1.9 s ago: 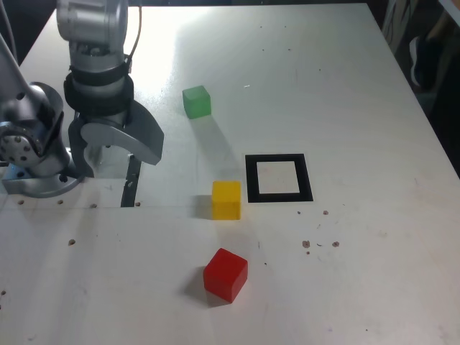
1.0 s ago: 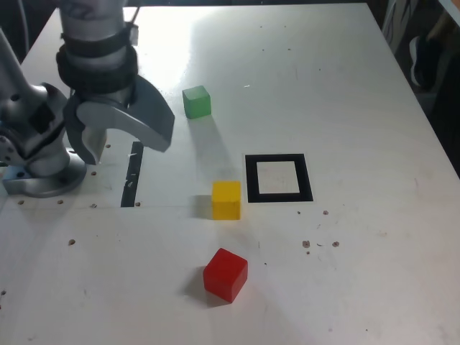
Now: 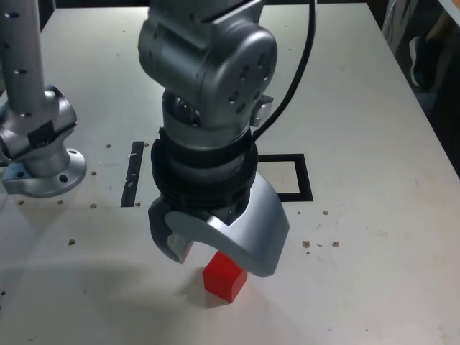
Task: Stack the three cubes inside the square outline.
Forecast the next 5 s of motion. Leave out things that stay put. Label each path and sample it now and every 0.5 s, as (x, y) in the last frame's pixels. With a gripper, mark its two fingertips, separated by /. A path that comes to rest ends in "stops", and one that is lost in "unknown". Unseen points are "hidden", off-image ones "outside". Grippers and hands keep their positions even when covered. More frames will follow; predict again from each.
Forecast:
red cube: (226, 275) (226, 275) (226, 275) hidden (245, 162) (261, 156) (275, 161) (274, 164) stops
gripper: (270, 271)/(195, 244) (249, 306)/(188, 278) (244, 289)/(196, 270) (246, 302)/(211, 287) (246, 258)/(222, 250) (270, 163)/(248, 160) (284, 177)/(263, 176) (283, 179)/(263, 179) (313, 178)/(257, 177) (315, 147)/(248, 145) (252, 184)/(189, 171)

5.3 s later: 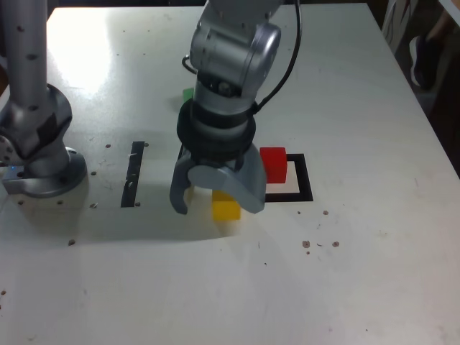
yellow cube: (226, 200) (225, 201) (223, 200) (218, 169) (235, 127) (266, 137) (269, 144) (270, 145) (272, 146) stops
gripper: (253, 213)/(192, 200) (250, 220)/(199, 209) (227, 217)/(206, 213) (210, 195)/(199, 193) (245, 126)/(233, 126) (264, 155)/(252, 154) (267, 163)/(256, 162) (271, 166)/(256, 163) (283, 168)/(257, 164) (310, 169)/(255, 161) (300, 137)/(236, 126)

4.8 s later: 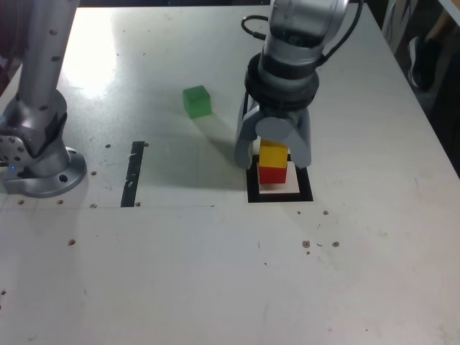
green cube: (197, 102) (197, 102) (197, 102) (197, 102) (197, 102) (199, 101) (203, 95) (228, 52) (267, 93) (273, 113) (270, 122)
gripper: (310, 168)/(249, 157) (249, 81)/(186, 77) (211, 86)/(160, 93) (217, 96)/(174, 102) (205, 110)/(180, 111) (198, 111)/(188, 112) (201, 101)/(193, 102) (228, 59)/(219, 59) (272, 99)/(263, 98) (274, 129)/(265, 127) (268, 129)/(258, 126)

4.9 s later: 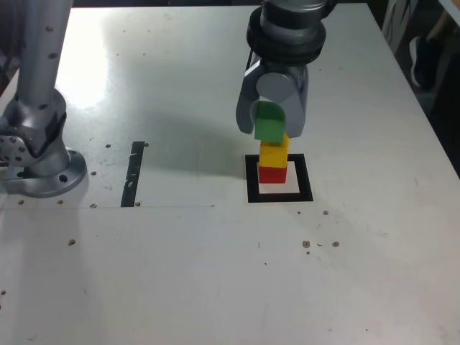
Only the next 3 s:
gripper: (268, 128)/(258, 126) (277, 131)/(261, 127) (307, 139)/(260, 129) (319, 141)/(254, 128) (287, 79)/(213, 75) (220, 70)/(154, 81) (159, 152)/(98, 147)

